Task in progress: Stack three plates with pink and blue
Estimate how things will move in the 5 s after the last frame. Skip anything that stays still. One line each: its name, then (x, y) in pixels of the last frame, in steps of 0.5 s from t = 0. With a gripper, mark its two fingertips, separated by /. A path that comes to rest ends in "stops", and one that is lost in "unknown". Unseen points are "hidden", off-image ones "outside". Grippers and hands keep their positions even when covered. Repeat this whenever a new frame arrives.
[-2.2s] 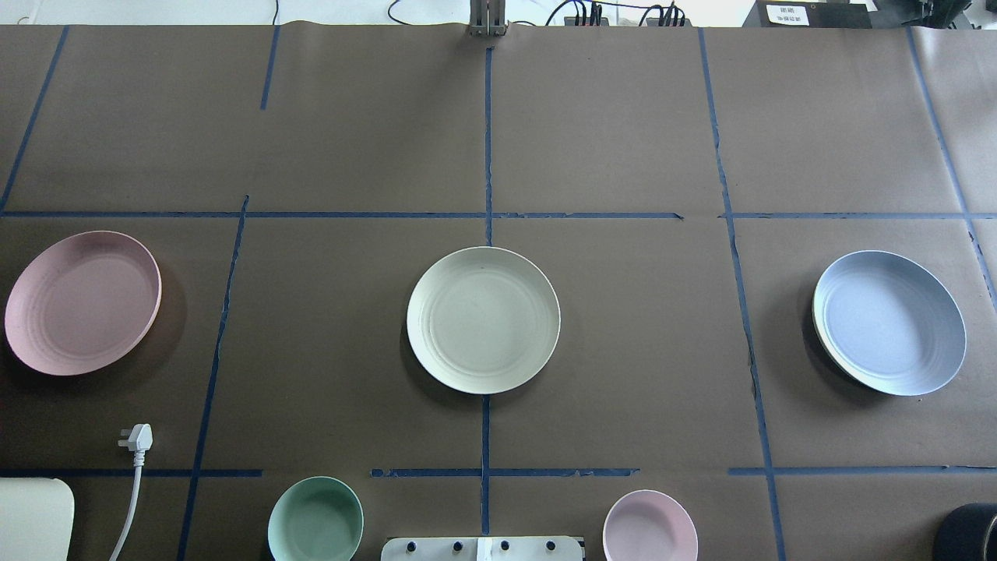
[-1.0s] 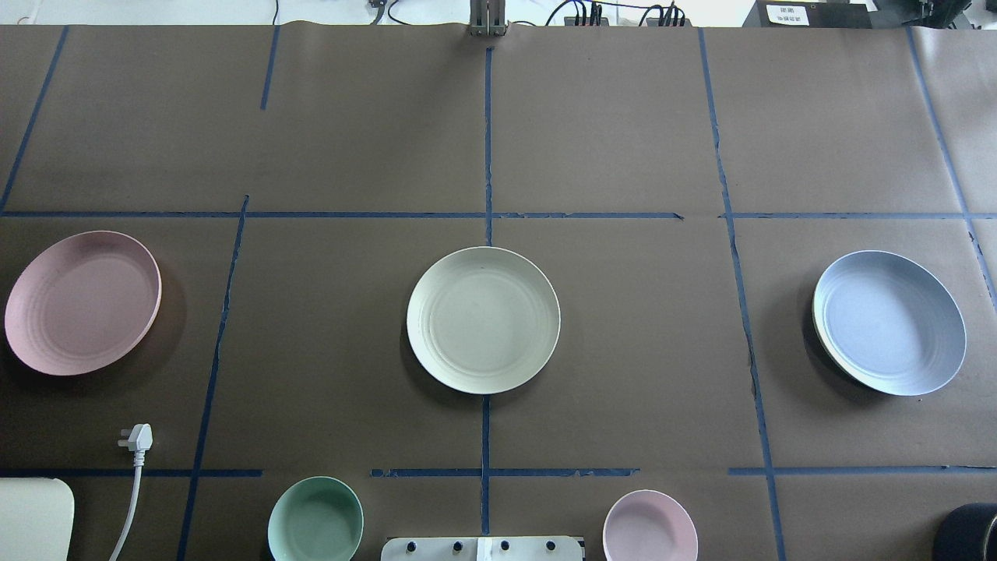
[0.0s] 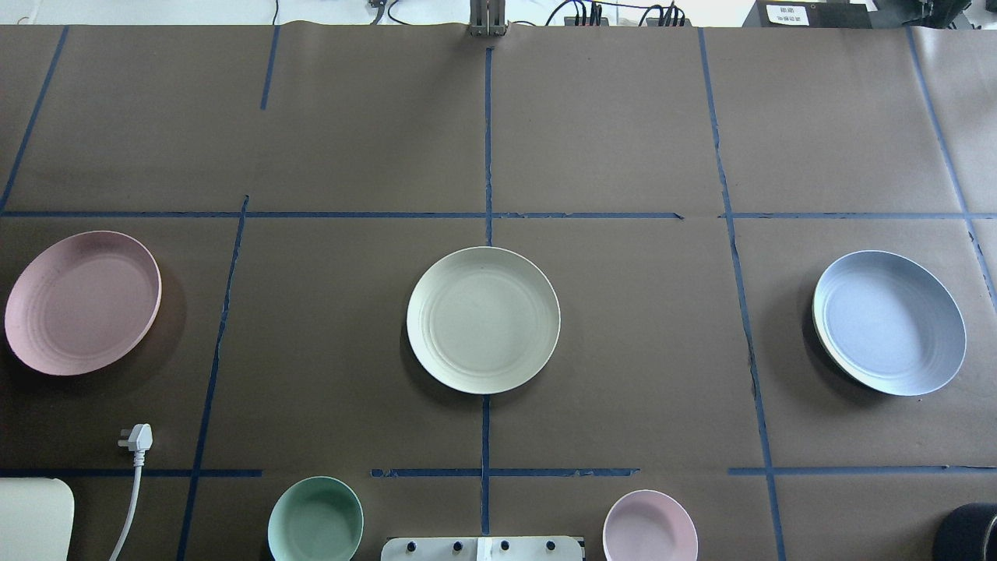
pink plate: (83, 302) (83, 302) (83, 302) (138, 267) (227, 228) (457, 276) (483, 309) stops
blue plate: (890, 323) (890, 323) (890, 323) (890, 323) (890, 323) (890, 323) (890, 323) (890, 323) (890, 323) (881, 317) (865, 308)
robot's left gripper: outside outside/(40, 282) (19, 291)/(47, 288) (70, 266)/(73, 266) (236, 231)/(238, 231) (390, 280)/(393, 279) (396, 286)/(417, 285) (326, 249)/(374, 241) (310, 236)/(358, 225) stops
robot's right gripper: outside outside outside outside outside outside outside (959, 241)/outside (924, 289)/(975, 290) (924, 309)/(971, 309) (941, 313)/(952, 313)

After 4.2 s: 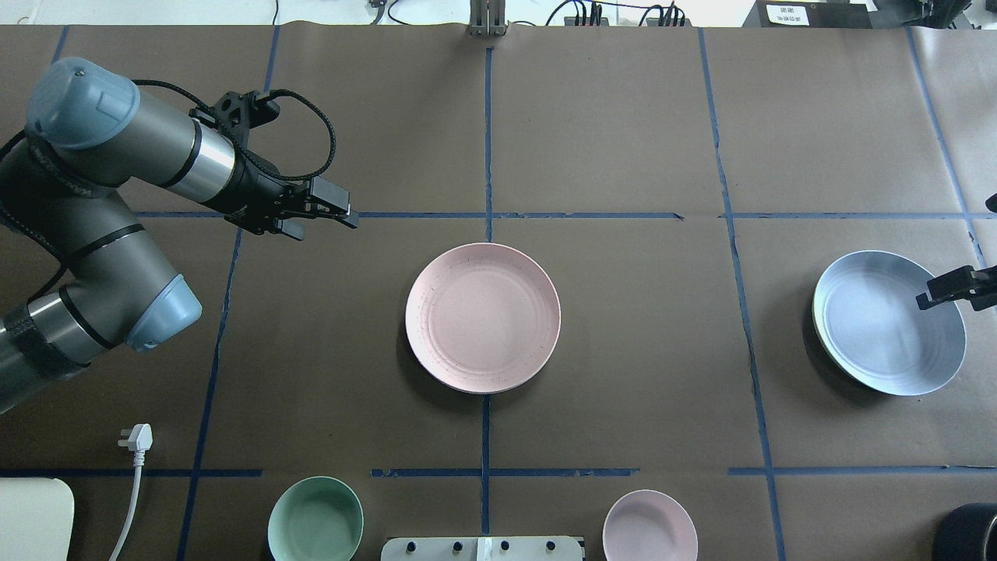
blue plate: (890, 323) (874, 314) (859, 305) (709, 289) (523, 314) (484, 323) stops
robot's left gripper: (309, 236)/(358, 225) (310, 236)/(358, 225) (310, 235)/(359, 225) (310, 234)/(359, 223) (308, 230)/(357, 219) (307, 228)/(356, 217) (307, 228)/(356, 216) (288, 218)/(337, 206) (171, 198)/(219, 198) outside outside
robot's right gripper: (921, 301)/(971, 301) (928, 312)/(964, 312) (935, 303)/(939, 303) (804, 275)/(806, 275) (582, 314)/(585, 314) (558, 326)/(561, 327) (557, 314)/(562, 314) (567, 283)/(602, 290) (763, 214)/(816, 220) (963, 208)/outside outside

